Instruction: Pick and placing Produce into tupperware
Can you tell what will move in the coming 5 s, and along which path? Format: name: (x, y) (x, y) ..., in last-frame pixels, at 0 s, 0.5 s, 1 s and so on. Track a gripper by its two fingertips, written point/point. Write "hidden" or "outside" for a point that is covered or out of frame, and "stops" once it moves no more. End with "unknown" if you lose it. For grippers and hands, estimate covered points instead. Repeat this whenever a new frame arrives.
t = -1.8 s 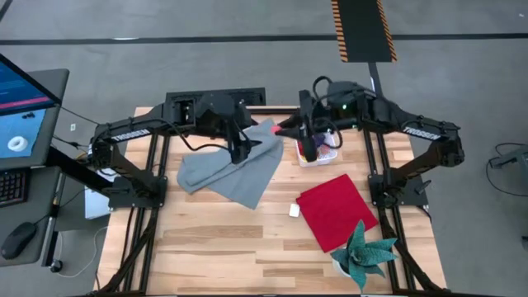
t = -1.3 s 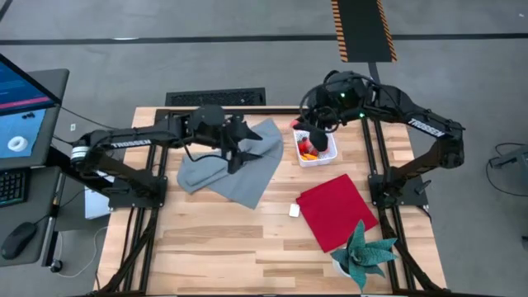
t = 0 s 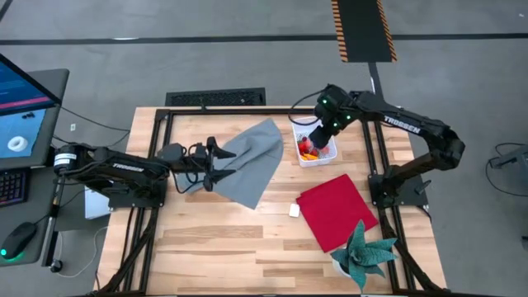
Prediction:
robot's left gripper: (237, 155)/(236, 170) (237, 156)/(236, 171) (237, 157)/(236, 171) (234, 147)/(237, 161) (236, 156)/(234, 171) (233, 166)/(227, 182) (229, 166)/(224, 184) (219, 164)/(217, 181) (217, 167)/(217, 184) (215, 165)/(216, 182) (214, 157)/(217, 173)
robot's right gripper: (315, 137)/(317, 135) (308, 148)/(310, 146) (305, 156)/(309, 151) (297, 146)/(303, 137) (304, 162)/(303, 148) (312, 189)/(308, 171) (345, 194)/(337, 176) (347, 191)/(342, 174) (339, 185)/(337, 169) (335, 180)/(335, 164) (330, 175)/(331, 160)

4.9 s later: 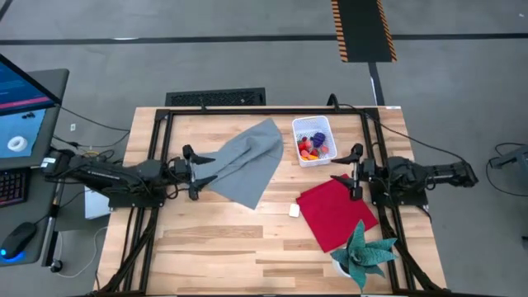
robot's left gripper: (216, 159)/(218, 175) (206, 158)/(209, 173) (207, 167)/(207, 183) (207, 167)/(207, 182) (207, 166)/(207, 181) (210, 169)/(210, 184) stops

